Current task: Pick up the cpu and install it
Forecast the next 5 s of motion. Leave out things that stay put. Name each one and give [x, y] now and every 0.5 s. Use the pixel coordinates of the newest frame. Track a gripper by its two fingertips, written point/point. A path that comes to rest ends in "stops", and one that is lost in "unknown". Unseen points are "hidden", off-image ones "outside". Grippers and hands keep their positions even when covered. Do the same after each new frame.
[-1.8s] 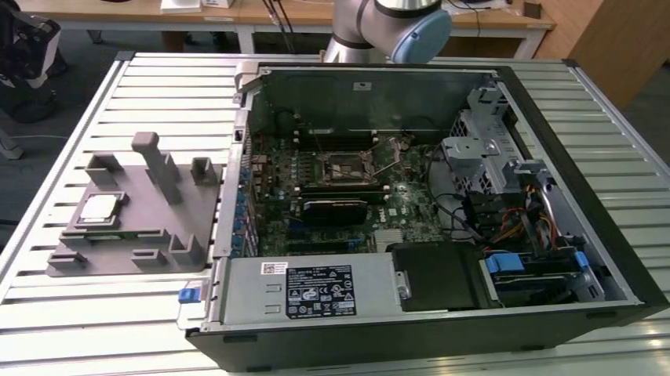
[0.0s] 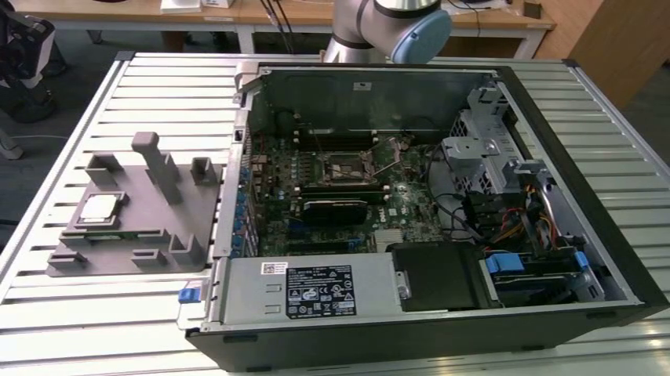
gripper: [47, 111]/[46, 111] [47, 111]/[46, 111] [42, 113]/[42, 113] [41, 115]/[41, 115] [41, 118]/[41, 118] [45, 120]/[36, 120] [53, 121]/[28, 121] [62, 124]/[18, 124] [66, 126]/[12, 127] [69, 130]/[16, 131] [71, 134]/[19, 134]

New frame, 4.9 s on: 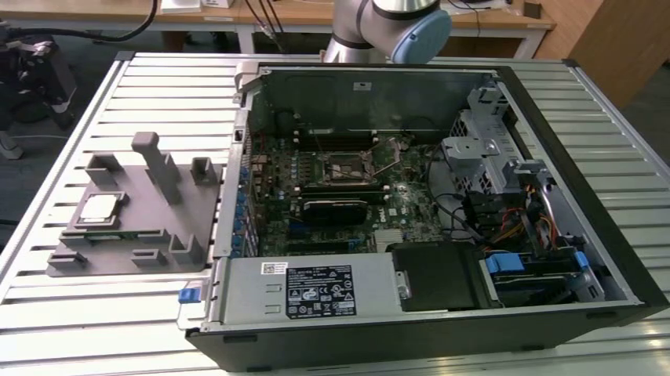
gripper: [71, 133]/[18, 134] [72, 135]/[20, 136] [74, 137]/[22, 138] [75, 139]/[24, 140] [76, 141]/[25, 142] [78, 142]/[27, 144] [79, 144]/[28, 146] [80, 146]/[30, 147] [81, 147]/[31, 149] stops

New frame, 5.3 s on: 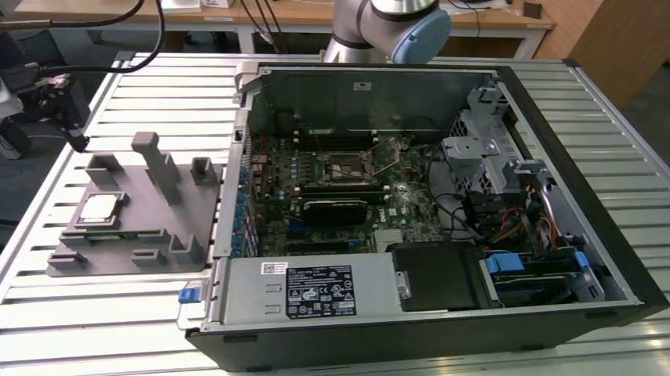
gripper: [84, 153]/[35, 155] [87, 157]/[38, 159] [89, 161]/[41, 162] [90, 164]/[43, 166] [92, 166]/[45, 168] [95, 170]/[48, 172] [98, 174]/[52, 176] [101, 178]/[56, 180] [102, 181]/[57, 183] stops

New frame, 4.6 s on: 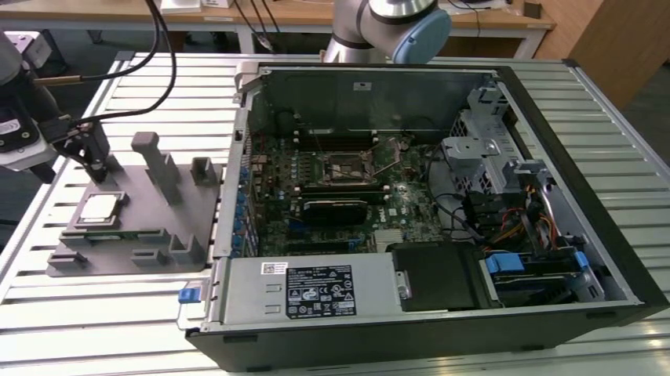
gripper: [103, 183]/[59, 185] [104, 184]/[59, 186] [105, 185]/[60, 187] [105, 186]/[61, 188] [106, 187]/[62, 189] [107, 188]/[63, 190] [108, 189]/[64, 191] [109, 193]/[66, 195] [111, 197]/[69, 199] [114, 200]/[72, 202] [116, 202]/[74, 204]

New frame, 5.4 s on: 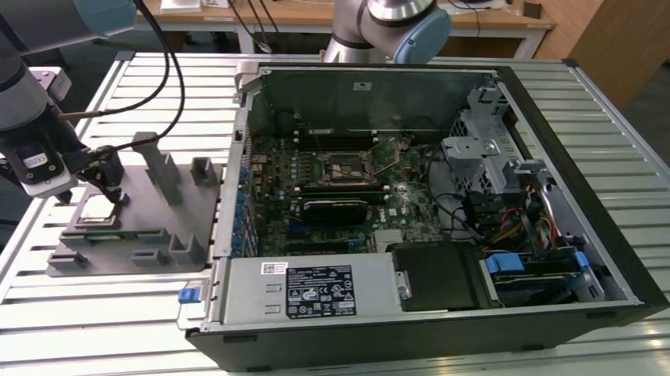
gripper: [116, 203]/[75, 205] [119, 205]/[77, 207] [121, 207]/[80, 209] [122, 209]/[82, 211] stops

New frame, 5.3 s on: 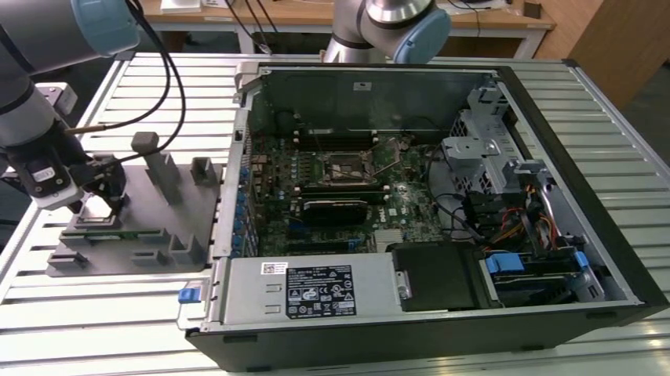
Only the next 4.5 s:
silver square CPU: [99, 208] [99, 208] [97, 207] [96, 205] [94, 204] [92, 203] [91, 202] stops

